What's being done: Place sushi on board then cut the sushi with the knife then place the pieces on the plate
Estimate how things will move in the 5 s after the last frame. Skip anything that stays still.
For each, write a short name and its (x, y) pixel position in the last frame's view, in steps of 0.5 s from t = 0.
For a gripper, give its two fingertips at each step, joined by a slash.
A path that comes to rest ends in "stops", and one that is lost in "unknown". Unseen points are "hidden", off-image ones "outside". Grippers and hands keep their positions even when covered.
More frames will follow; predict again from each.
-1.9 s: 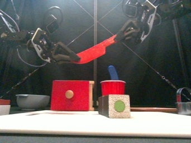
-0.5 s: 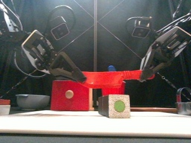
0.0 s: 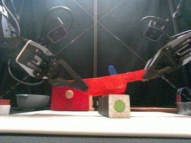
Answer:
red plastic knife: (112, 83) (113, 84) (113, 85) (113, 86) (113, 92) (113, 103) (113, 95) (114, 84) (116, 82) (118, 92) (119, 102)
robot's left gripper: (76, 80)/(75, 79) (77, 77)/(76, 76) (78, 77)/(76, 77) (77, 79)/(76, 78) (77, 85)/(75, 85) (75, 95)/(73, 95) (78, 86)/(77, 85) (77, 75)/(75, 74) (78, 72)/(76, 71) (78, 78)/(76, 77) (77, 91)/(75, 91)
robot's right gripper: (145, 73)/(144, 74) (146, 79)/(145, 79) (145, 81)/(144, 82) (144, 82)/(143, 82) (144, 84)/(143, 85) (144, 96)/(143, 97) (143, 90)/(142, 90) (145, 77)/(144, 78) (149, 77)/(147, 77) (150, 78)/(148, 79) (154, 96)/(153, 96)

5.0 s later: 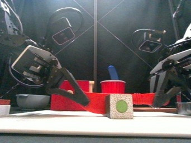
red plastic knife: (119, 102) (118, 84) (123, 76) (127, 79) (127, 82) (128, 83) (127, 82) (126, 81) (126, 82) (126, 82) (125, 81)
robot's left gripper: (77, 91)/(75, 91) (81, 77)/(79, 76) (82, 64)/(80, 62) (84, 68)/(82, 66) (83, 74)/(81, 72) (83, 76)/(81, 74) (84, 72)/(82, 71) (83, 74)/(81, 72) (82, 75)/(80, 74) (81, 75)/(79, 74) (82, 72)/(79, 71)
robot's right gripper: (154, 96)/(153, 96) (151, 85)/(150, 85) (156, 68)/(155, 69) (162, 75)/(161, 76) (163, 79)/(161, 79) (164, 85)/(162, 86) (163, 77)/(162, 78) (164, 76)/(163, 76) (167, 78)/(166, 78) (166, 77)/(164, 78) (164, 76)/(163, 77)

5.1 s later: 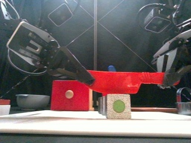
red plastic knife: (124, 81) (124, 82) (125, 81) (126, 82) (127, 83) (126, 82) (126, 82) (126, 82) (126, 87) stops
robot's left gripper: (82, 72)/(79, 71) (81, 74)/(79, 73) (81, 73)/(79, 73) (84, 75)/(82, 74) (86, 76)/(84, 75) (86, 76)/(84, 76) (85, 76)/(84, 76) (84, 75)/(82, 75) (84, 78)/(82, 78) (81, 87)/(78, 88) (78, 98)/(75, 99)
robot's right gripper: (164, 77)/(162, 77) (166, 76)/(164, 76) (169, 75)/(167, 76) (173, 76)/(171, 77) (173, 76)/(171, 77) (171, 75)/(169, 76) (171, 75)/(169, 76) (171, 74)/(169, 75) (171, 77)/(169, 78) (176, 85)/(173, 86) (179, 97)/(177, 98)

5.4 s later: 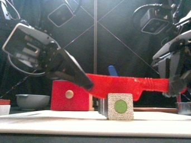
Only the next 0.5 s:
red plastic knife: (127, 87) (130, 61)
robot's left gripper: (83, 76)/(81, 75) (93, 50)/(90, 43)
robot's right gripper: (174, 82)/(172, 82) (160, 54)/(159, 55)

